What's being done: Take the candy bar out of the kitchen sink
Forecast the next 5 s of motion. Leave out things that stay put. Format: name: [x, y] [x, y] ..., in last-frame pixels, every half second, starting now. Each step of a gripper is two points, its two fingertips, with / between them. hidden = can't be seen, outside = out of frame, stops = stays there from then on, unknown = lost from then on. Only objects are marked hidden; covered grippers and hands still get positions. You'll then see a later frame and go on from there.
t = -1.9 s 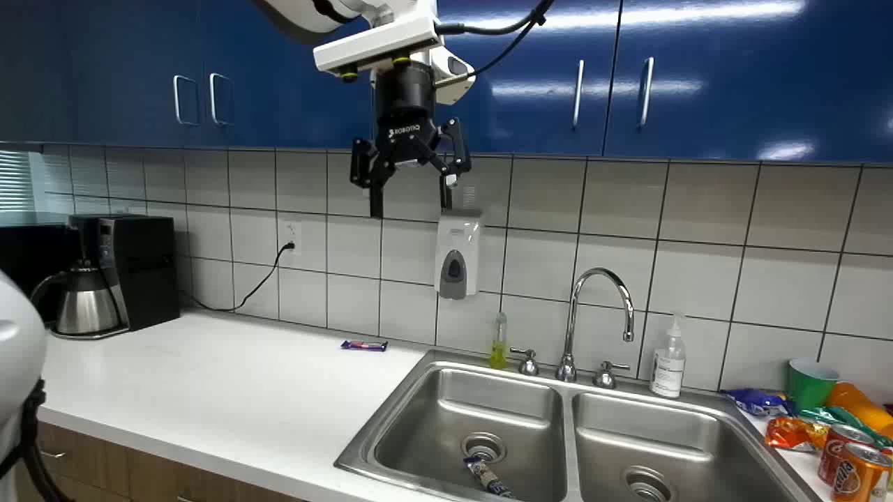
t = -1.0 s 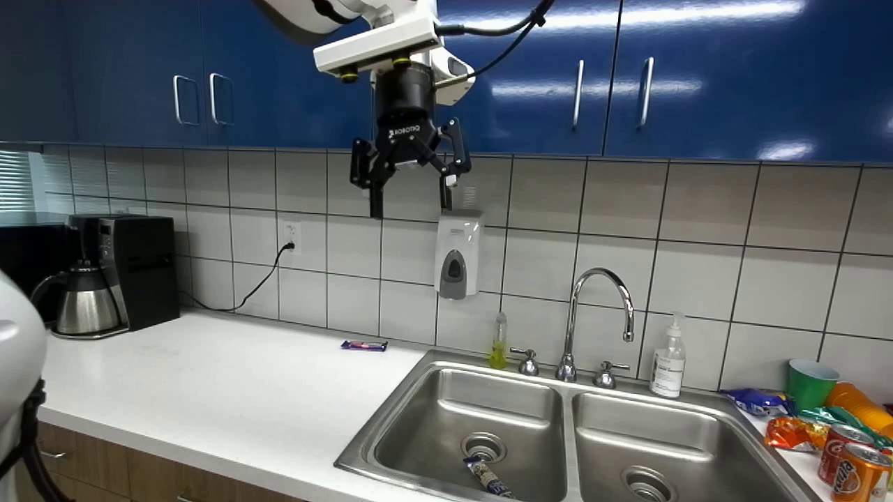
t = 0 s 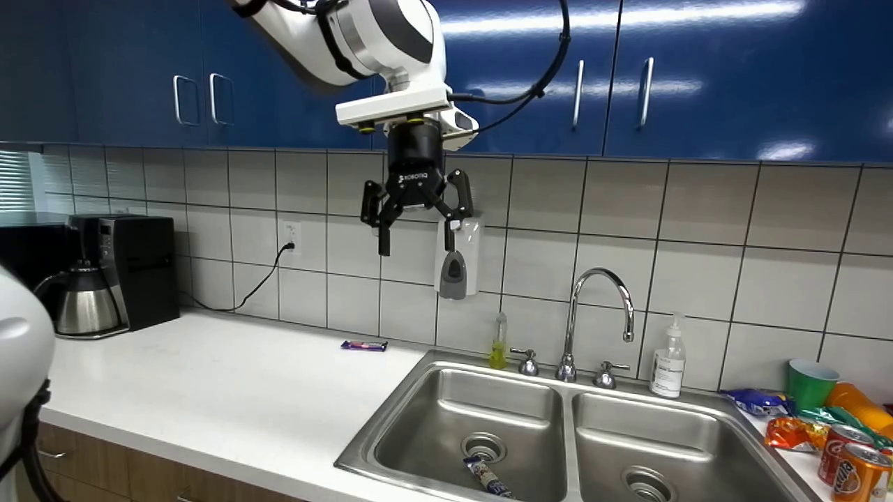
gripper: [451, 252]/[389, 256] [463, 271]/[398, 272] [456, 297]/[389, 295] [450, 332]/[386, 329] [446, 367]/[385, 363] [434, 382]/[379, 378] [432, 389]/[380, 386] [445, 399]/[397, 396] [463, 414]/[416, 409] [460, 428]/[414, 424] [464, 443]/[419, 439]

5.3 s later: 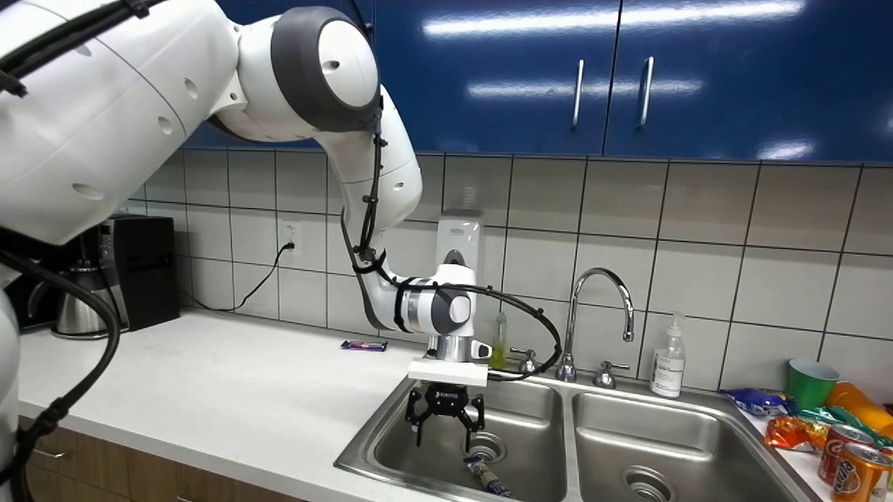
gripper: [467, 450]/[422, 447] [470, 462]/[426, 459] [474, 460]/[431, 457] [474, 460]/[431, 457] [479, 463]/[436, 460] [478, 468]/[436, 466] [481, 465]/[440, 465] [486, 463]/[447, 465] [497, 465]/[459, 469] [506, 472]/[468, 477] [511, 478]/[473, 482]

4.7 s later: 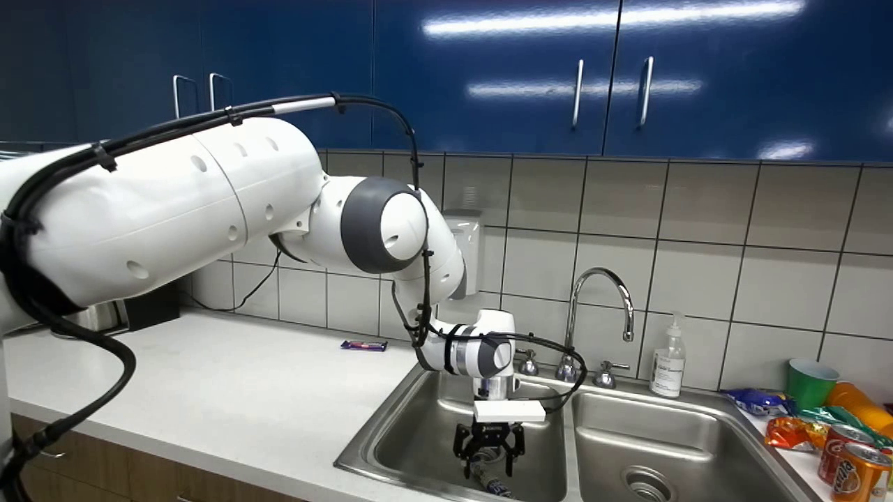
blue-wrapped candy bar: [487, 477] [487, 477] [488, 477] [489, 477] [494, 478] [497, 478] [497, 474] [497, 465] [494, 456] [491, 446] [487, 440]
gripper: [508, 475]/[470, 479] [512, 480]/[474, 484] [512, 485]/[475, 490] [510, 491]/[483, 495] [506, 493]/[492, 495] [506, 493]/[492, 494] [505, 481]/[491, 482] [506, 470]/[492, 471] [507, 459]/[493, 460] [502, 449]/[487, 450] [498, 445]/[482, 446]

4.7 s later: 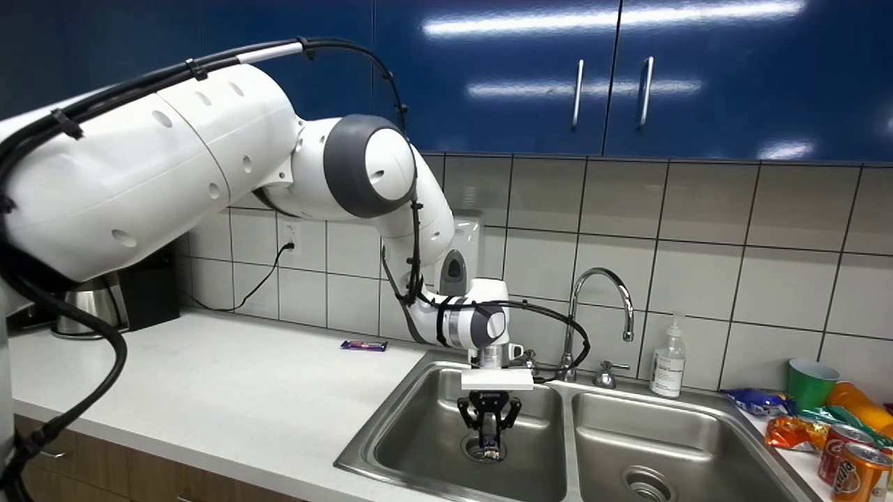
blue-wrapped candy bar: [490, 442] [484, 438] [479, 434] [468, 425] [458, 415] [439, 414] [414, 414] [388, 419] [366, 422] [350, 424] [335, 426]
gripper: [498, 446]/[483, 447] [498, 445]/[482, 445] [489, 440]/[472, 440] [475, 428]/[459, 428] [468, 419]/[451, 420] [451, 417]/[434, 419] [424, 418]/[408, 421] [399, 423]/[382, 428] [375, 425]/[358, 431] [359, 426]/[342, 432] [344, 428]/[328, 434]

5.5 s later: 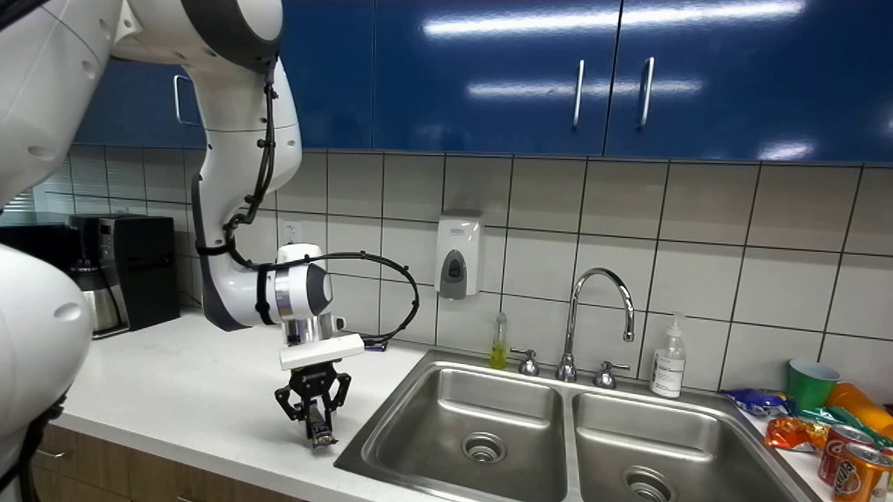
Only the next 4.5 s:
blue-wrapped candy bar: [318, 428] [310, 428] [304, 431] stops
gripper: [328, 430]/[311, 436] [318, 430]/[301, 436] [315, 431]/[298, 437] [326, 423]/[283, 439] [328, 420]/[282, 436] [334, 407]/[288, 422] [346, 400]/[300, 413] [360, 397]/[312, 407] [375, 396]/[327, 403] [373, 398]/[325, 405]

